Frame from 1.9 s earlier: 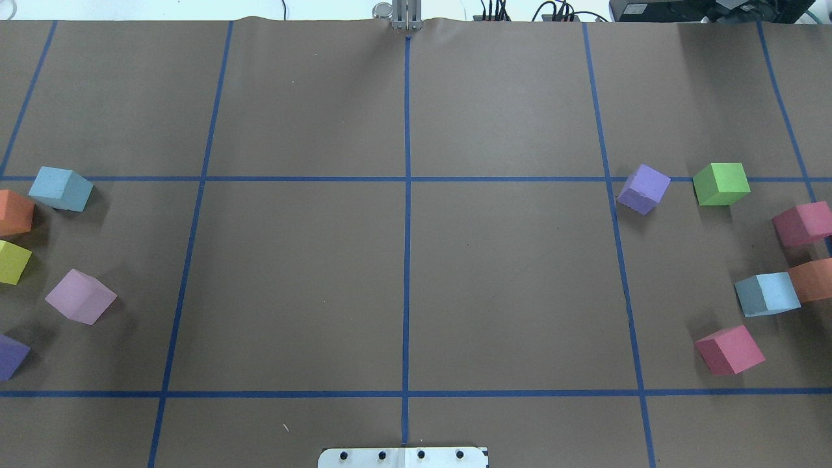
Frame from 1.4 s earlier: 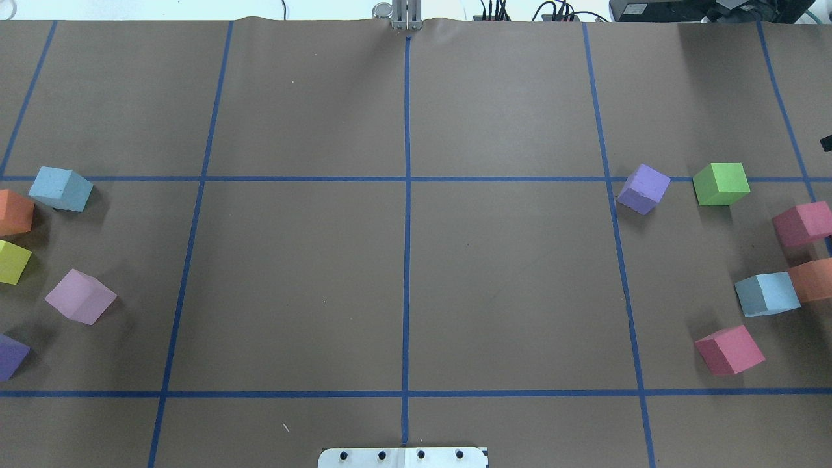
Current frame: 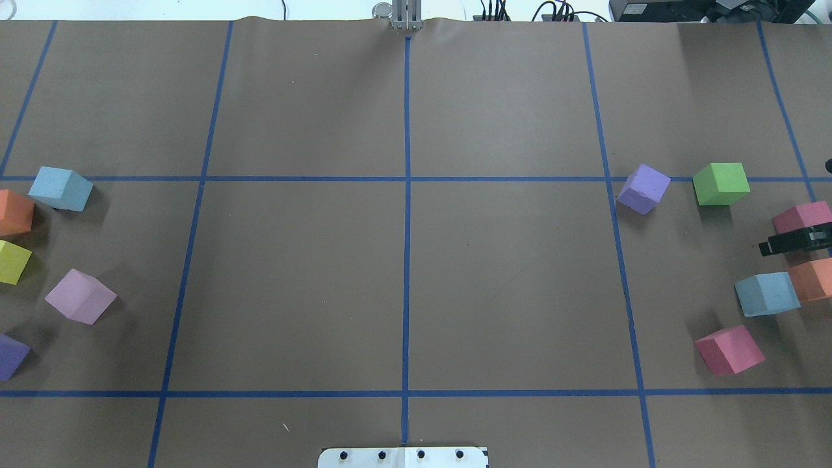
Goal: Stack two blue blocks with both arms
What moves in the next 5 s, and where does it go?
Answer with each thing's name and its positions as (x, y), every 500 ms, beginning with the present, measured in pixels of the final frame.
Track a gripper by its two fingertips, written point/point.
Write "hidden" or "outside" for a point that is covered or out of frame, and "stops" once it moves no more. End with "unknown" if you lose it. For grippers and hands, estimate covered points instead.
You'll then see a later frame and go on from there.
light blue block: (767, 294) (767, 294) (767, 294) (767, 294) (767, 294) (767, 294) (767, 294) (765, 295) (759, 290) (728, 239) (654, 188)
robot's right gripper: (763, 248)/(810, 241) (776, 289)/(823, 282) (772, 295)/(819, 287) (762, 298)/(809, 290) (758, 299)/(805, 291) (753, 298)/(799, 290) (746, 298)/(789, 291) (741, 298)/(771, 294) (737, 295)/(764, 291) (723, 251)/(750, 251) (632, 174)/(664, 175)

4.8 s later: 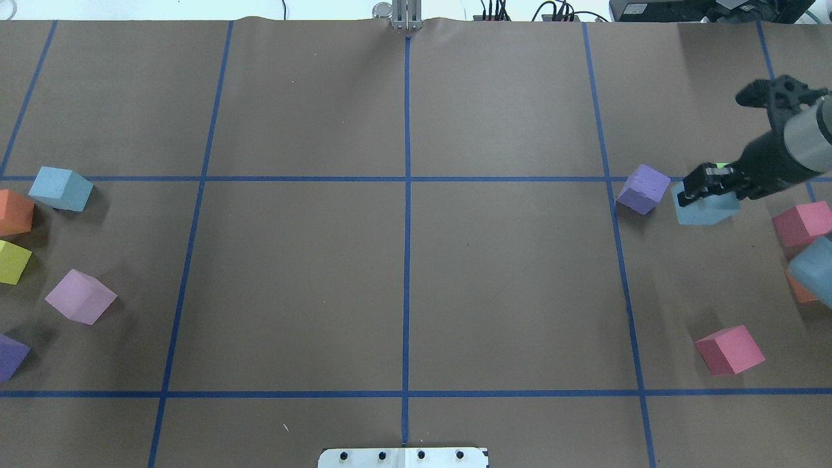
light blue block: (706, 202) (581, 183) (464, 220) (427, 225) (416, 226) (409, 230) stops
robot's left gripper: outside outside outside outside outside outside outside outside outside outside outside/(38, 148)
robot's right gripper: (679, 201)/(708, 202) (550, 178)/(584, 181) (447, 216)/(480, 219) (411, 222)/(442, 222) (401, 224)/(431, 222) (397, 230)/(425, 228) (395, 235)/(423, 233) (386, 234)/(433, 231) (410, 200)/(459, 196) (538, 144)/(589, 139) (772, 102)/(830, 89)

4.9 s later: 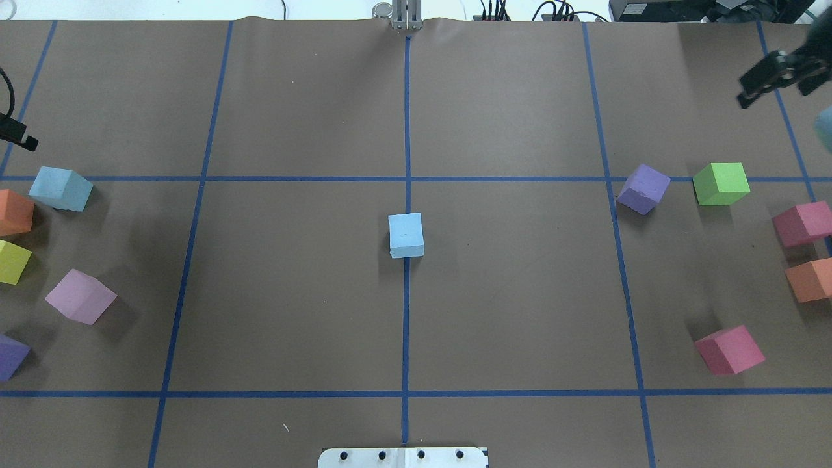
light blue block: (61, 189) (61, 189) (61, 189) (68, 189) (74, 191) (76, 193) (77, 196) (78, 197) (102, 177) (182, 164) (303, 210)
robot's left gripper: outside/(32, 146) (15, 151)/(57, 159) (23, 159)/(64, 168) (46, 169)/(87, 176) (51, 173)/(92, 179) (55, 178)/(95, 183) (64, 187)/(101, 192) (75, 190)/(102, 194) (96, 178)/(122, 180) (180, 162)/(210, 159) (292, 205)/(323, 198)
robot's right gripper: (739, 104)/(796, 92) outside outside outside stops

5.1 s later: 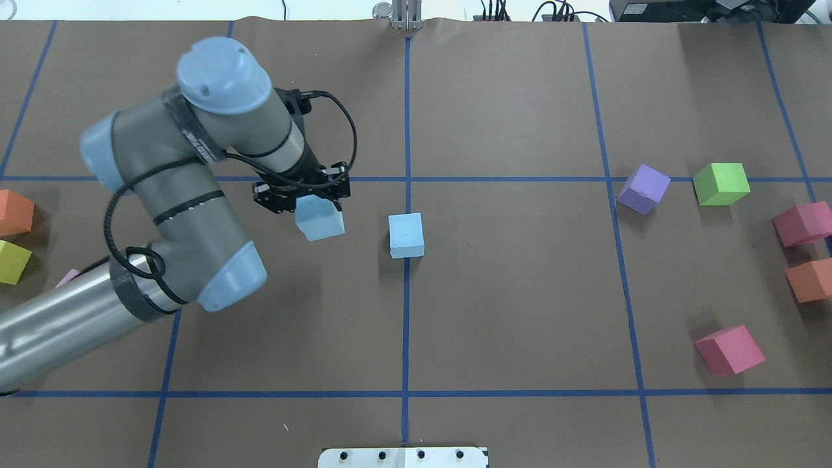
light blue block: (318, 216) (398, 241) (423, 240) (418, 233) (409, 226) (404, 224) stops
robot's left gripper: (303, 211)/(335, 204) (384, 239)/(415, 230) (409, 236)/(440, 228) (399, 232)/(430, 228) (393, 221)/(424, 218) (389, 218)/(419, 214) (388, 219)/(419, 216) (386, 220)/(420, 217) (380, 218)/(430, 213) (349, 175)/(403, 168) (180, 108)/(235, 110)

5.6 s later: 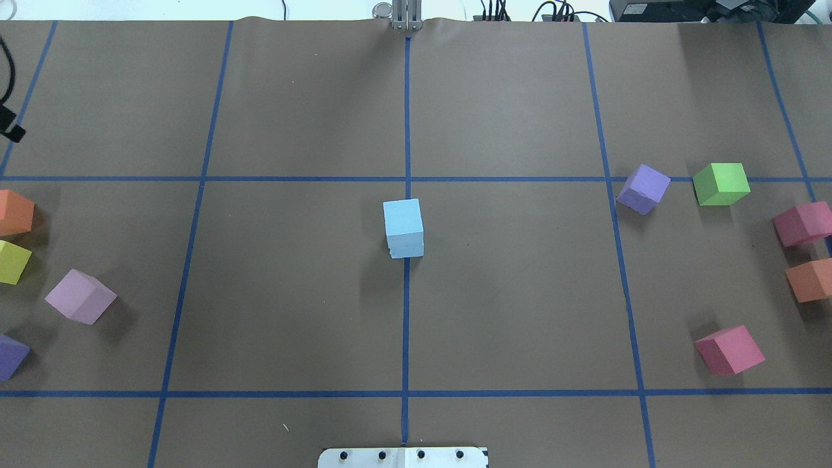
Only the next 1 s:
robot's left gripper: outside/(14, 136) outside outside

